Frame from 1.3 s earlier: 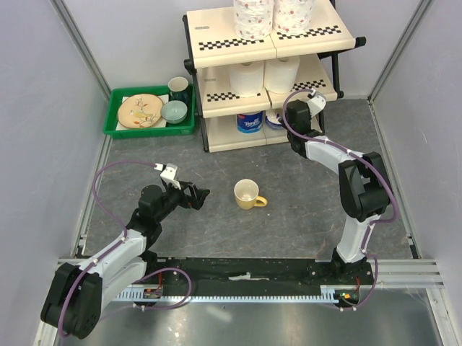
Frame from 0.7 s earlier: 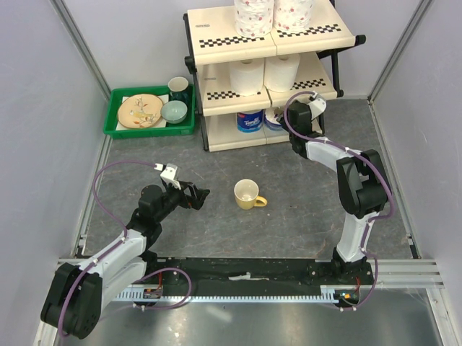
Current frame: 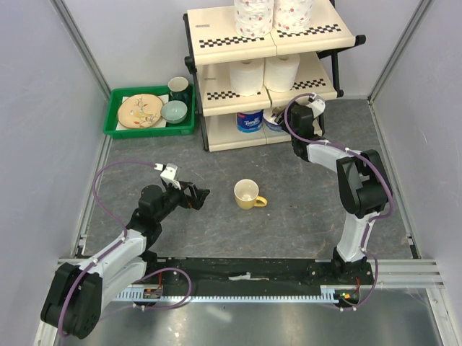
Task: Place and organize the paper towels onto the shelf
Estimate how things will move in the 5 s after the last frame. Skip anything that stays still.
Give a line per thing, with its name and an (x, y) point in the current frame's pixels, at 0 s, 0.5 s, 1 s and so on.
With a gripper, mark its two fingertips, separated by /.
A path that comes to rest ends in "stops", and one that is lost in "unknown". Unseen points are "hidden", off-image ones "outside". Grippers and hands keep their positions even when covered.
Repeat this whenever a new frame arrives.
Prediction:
robot's right gripper: (280, 114)/(291, 122) (279, 112)/(293, 120) (296, 121)/(308, 131) (296, 117)/(303, 128) (298, 108)/(302, 120) (300, 102)/(302, 113) (296, 99)/(301, 109) (290, 98)/(295, 109) (286, 100)/(291, 110) (287, 104)/(292, 114) (302, 109)/(307, 121)

